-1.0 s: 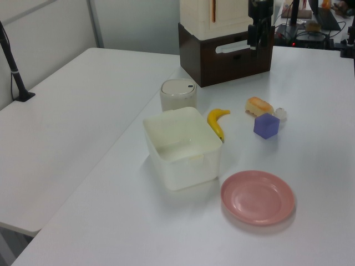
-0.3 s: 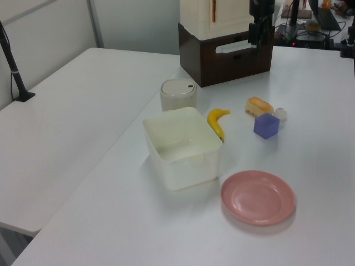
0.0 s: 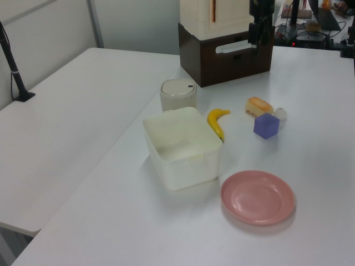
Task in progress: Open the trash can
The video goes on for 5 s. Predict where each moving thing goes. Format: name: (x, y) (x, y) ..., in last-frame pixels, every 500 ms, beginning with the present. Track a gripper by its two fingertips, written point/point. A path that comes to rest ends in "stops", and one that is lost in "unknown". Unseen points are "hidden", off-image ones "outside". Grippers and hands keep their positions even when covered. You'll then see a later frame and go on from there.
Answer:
gripper: (263, 46)/(254, 55) (263, 47)/(255, 56) (237, 57)/(236, 59) (205, 66)/(204, 66) (190, 72)/(190, 72) (190, 81)/(190, 82) (189, 85)/(189, 85) (200, 77)/(200, 78) (241, 57)/(235, 62) (246, 53)/(237, 62) (250, 51)/(241, 60)

